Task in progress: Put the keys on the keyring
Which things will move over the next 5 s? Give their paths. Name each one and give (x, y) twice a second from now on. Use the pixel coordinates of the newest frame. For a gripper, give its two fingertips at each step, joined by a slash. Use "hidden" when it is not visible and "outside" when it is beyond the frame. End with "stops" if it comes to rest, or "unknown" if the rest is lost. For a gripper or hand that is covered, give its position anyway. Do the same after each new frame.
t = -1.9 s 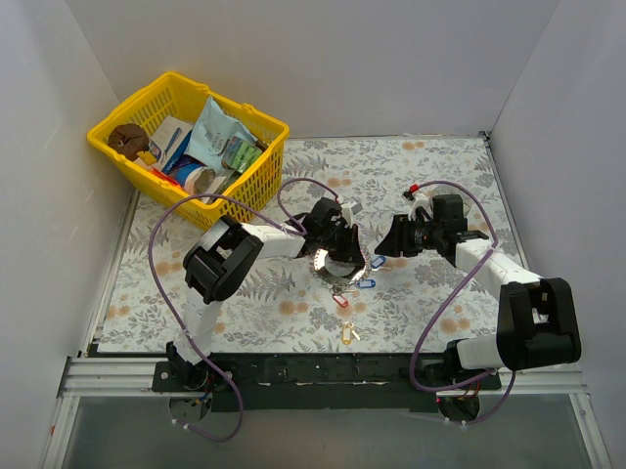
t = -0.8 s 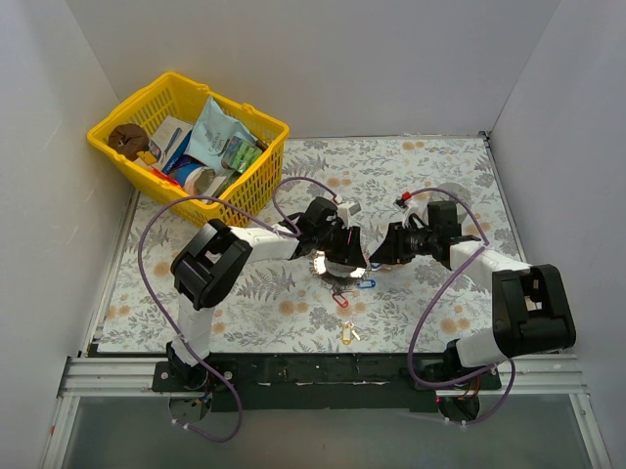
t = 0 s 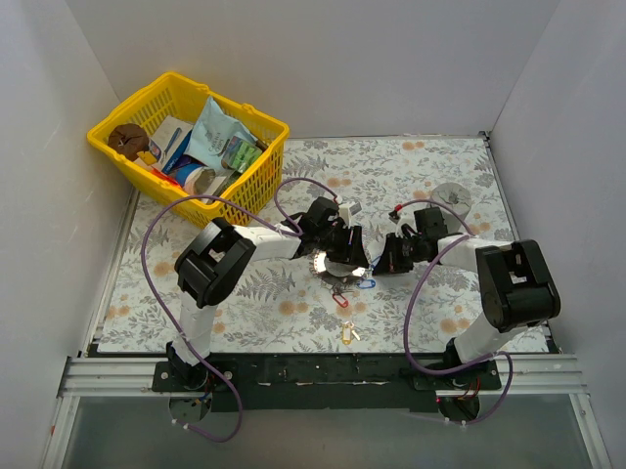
large metal keyring: (340, 264) (341, 264) (342, 264) (340, 264) (338, 264) (341, 262) (346, 260) (352, 261) (354, 261) (351, 259) (349, 259)
key with red tag: (340, 299) (340, 299) (340, 299) (340, 299) (340, 299) (331, 294) (337, 291) (358, 292) (374, 292) (369, 291) (362, 293)
key with blue tag: (364, 284) (365, 284) (366, 284) (365, 284) (363, 284) (344, 285) (340, 285) (354, 288) (369, 288) (369, 284) (363, 286)
key with blue tag: (376, 262) (376, 263) hidden hidden (371, 265) (348, 274) (343, 281) (355, 285) (369, 283) (370, 278) (365, 281)
robot's left gripper: (359, 265)/(368, 266) (362, 264)/(371, 265) (366, 262)/(370, 263) (366, 262)/(367, 262) (361, 262)/(362, 263) (357, 255)/(358, 256) (353, 248)/(354, 250) (354, 246)/(355, 247) (355, 241)/(355, 242) stops
robot's right gripper: (373, 272)/(373, 272) (371, 266)/(371, 266) (370, 266)/(370, 266) (371, 266)/(371, 266) (375, 246)/(378, 245) (370, 238)/(380, 232) (367, 231)/(370, 223) (354, 244)/(356, 238) stops

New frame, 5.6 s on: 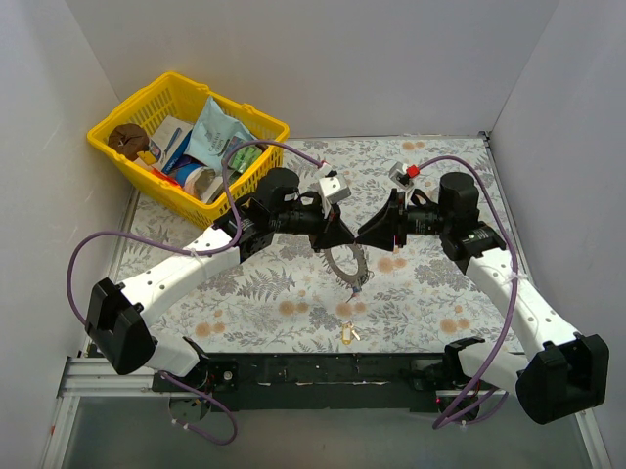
large metal keyring: (346, 260) (351, 257) (351, 249) (351, 240) (351, 242) (354, 250) (357, 247) (356, 247) (352, 239) (354, 233) (358, 238)
key with red tag: (352, 295) (351, 292) (341, 281) (338, 261) (338, 281) (354, 296) (350, 284) (339, 281) (337, 282) (345, 278) (354, 280)
key with blue tag: (356, 288) (354, 284) (342, 272) (337, 254) (339, 272) (354, 285) (347, 275) (336, 268) (335, 267) (344, 265) (350, 267)
key with blue tag: (358, 285) (356, 281) (355, 253) (360, 233) (350, 263) (356, 280) (361, 257) (361, 240) (347, 253) (346, 262) (354, 263)
robot's left gripper: (354, 239)/(355, 241) (354, 240)/(354, 241) (342, 202)/(361, 226) (322, 177)/(348, 200) (343, 205)/(347, 231) (353, 222)/(353, 237) (357, 224)/(357, 231) (357, 226)/(357, 227) (355, 215)/(355, 217) (351, 207)/(351, 208) (357, 215)/(358, 217)
robot's right gripper: (355, 238)/(357, 231) (354, 239)/(354, 239) (358, 226)/(358, 226) (361, 213)/(361, 213) (361, 225)/(361, 225) (361, 227)/(361, 227) (361, 227)/(361, 227) (361, 225)/(361, 225) (361, 230)/(361, 217) (361, 220)/(362, 208) (360, 213)/(363, 206)

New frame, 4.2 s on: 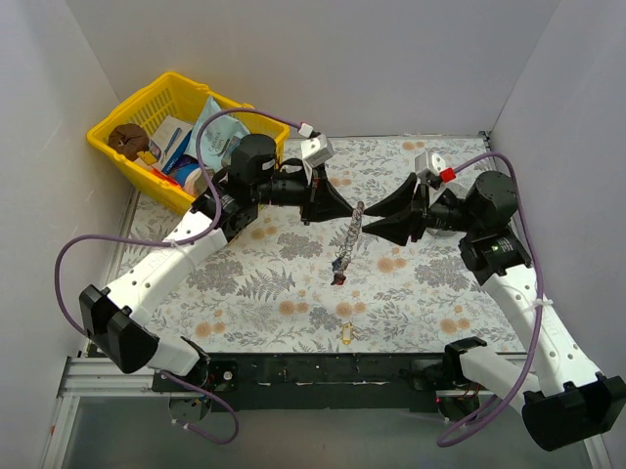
key with red tag: (337, 280) (350, 276) (350, 277) (340, 268) (331, 262) (332, 269) (342, 270) (336, 269) (340, 266) (337, 266) (343, 263)
key with blue tag: (336, 266) (349, 264) (347, 265) (338, 258) (331, 253) (331, 256) (338, 258) (336, 256) (339, 254) stops
key with blue tag: (338, 263) (351, 261) (355, 258) (357, 246) (358, 234) (361, 233) (364, 232) (359, 230) (351, 241) (339, 249) (342, 247)
robot's left gripper: (353, 211)/(353, 212) (355, 211)/(356, 213) (357, 216)/(358, 218) (356, 217)/(356, 219) (350, 206)/(356, 219) (324, 174)/(334, 192) (333, 189)/(332, 204) (357, 196)/(356, 207) (362, 200)/(362, 204) (362, 199)/(362, 200) (347, 195)/(348, 197)
robot's right gripper: (362, 226)/(363, 211) (360, 214)/(363, 204) (361, 213)/(363, 207) (357, 216)/(357, 216) (356, 217)/(356, 217) (364, 217)/(364, 217) (368, 208)/(368, 208) (365, 204)/(365, 204) (366, 201)/(366, 201) (365, 199)/(365, 197) (367, 212)/(380, 185)

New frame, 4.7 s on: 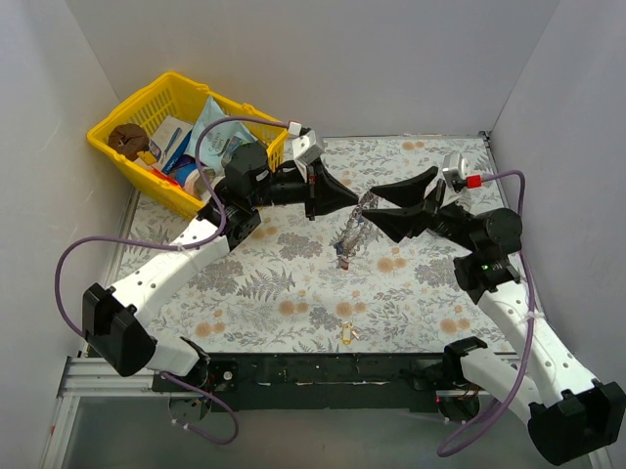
large metal keyring: (357, 224) (344, 225) (332, 226) (337, 227) (332, 229) (333, 232) (339, 239) stops
key with red tag: (343, 264) (343, 262) (343, 260) (336, 273) (318, 272) (323, 277) (331, 284) (335, 289) (335, 287) stops
key with blue tag: (339, 250) (341, 251) (343, 251) (330, 261) (320, 262) (323, 266) (326, 272) stops
key with blue tag: (341, 247) (342, 247) (343, 247) (333, 259) (323, 259) (326, 263) (330, 269) stops
robot's left gripper: (358, 197)/(358, 199) (338, 197)/(339, 199) (333, 205)/(334, 207) (335, 211)/(335, 214) (335, 213)/(336, 216) (334, 203)/(338, 216) (311, 196)/(314, 210) (323, 211)/(322, 221) (340, 216)/(339, 223) (343, 218)/(343, 221) (343, 215)/(343, 217)
robot's right gripper: (363, 209)/(371, 188) (366, 215)/(379, 188) (359, 213)/(365, 194) (334, 217)/(335, 207) (337, 213)/(337, 212) (338, 216)/(338, 216) (343, 222)/(343, 222) (342, 222)/(342, 222) (342, 222)/(342, 222) (343, 221)/(343, 221) (344, 219)/(345, 216)

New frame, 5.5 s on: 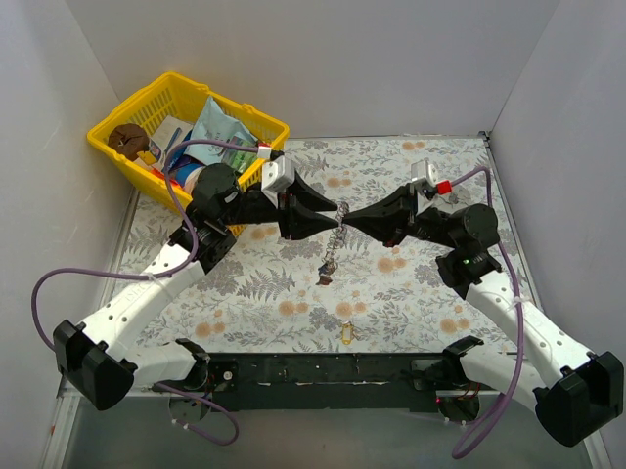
large metal keyring: (336, 235) (341, 238) (345, 237) (339, 236) (334, 235) (320, 239) (298, 258) (288, 262) (281, 260) stops
key with red tag: (324, 280) (339, 285) (346, 283) (337, 281) (331, 279) (320, 281) (303, 298) (296, 300) (291, 294) (288, 291) (287, 292)
key with blue tag: (324, 271) (335, 275) (339, 273) (335, 271) (332, 269) (320, 271) (303, 290) (295, 292) (291, 287) stops
key with blue tag: (327, 268) (338, 272) (342, 270) (337, 268) (334, 266) (322, 268) (304, 286) (297, 288) (292, 284) stops
robot's left gripper: (338, 207)/(339, 222) (337, 210)/(338, 223) (341, 213)/(341, 221) (342, 216)/(342, 218) (337, 217)/(338, 220) (322, 219)/(323, 221) (299, 250)/(300, 252) (285, 250)/(286, 252) (279, 248)/(280, 250) stops
robot's right gripper: (343, 216)/(343, 216) (346, 216)/(346, 216) (345, 216)/(345, 216) (344, 219)/(345, 210) (363, 226)/(374, 190) (357, 226)/(370, 199) (351, 260)/(366, 243) (339, 306)/(353, 292) (341, 324)/(348, 316) (338, 328)/(345, 319) (341, 329)/(346, 324)

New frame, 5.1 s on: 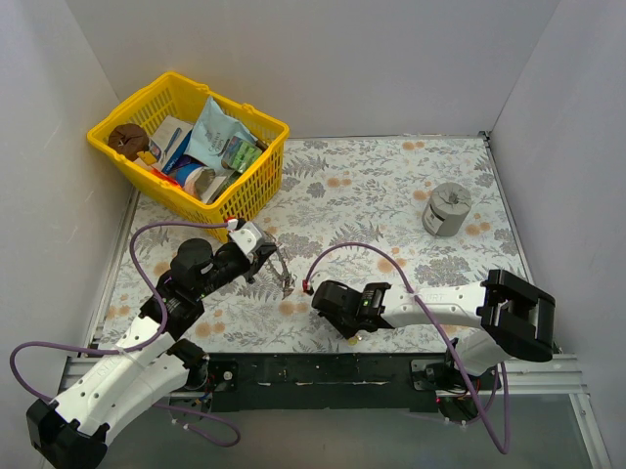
large metal keyring: (277, 261) (281, 259) (286, 258) (293, 256) (303, 253) (310, 250) (321, 257) stops
key with yellow tag: (353, 335) (357, 314) (355, 287) (349, 275) (342, 271) (337, 265) (336, 255) (338, 256) stops
key with red tag: (287, 292) (294, 293) (297, 295) (303, 295) (312, 294) (310, 291) (321, 300) (330, 298) (331, 297) stops
key with blue tag: (287, 285) (292, 285) (295, 287) (300, 287) (309, 286) (309, 283) (318, 289) (327, 289) (329, 288) stops
key with blue tag: (288, 282) (293, 282) (297, 283) (302, 283) (310, 282) (311, 280) (320, 286) (328, 286) (330, 285) (332, 283) (335, 282)
robot's left gripper: (275, 245)/(277, 247) (275, 245)/(276, 247) (281, 246)/(282, 247) (288, 240)/(289, 241) (298, 241)/(299, 243) (309, 236)/(310, 238) (320, 244)/(320, 246) (325, 247)/(325, 249) stops
robot's right gripper: (342, 328)/(345, 324) (346, 315)/(346, 315) (353, 270)/(353, 270) (347, 258)/(347, 258) (339, 259)/(339, 259) (334, 255)/(334, 255) (332, 244)/(332, 244) (328, 247)/(328, 247) (330, 246)/(330, 246) stops

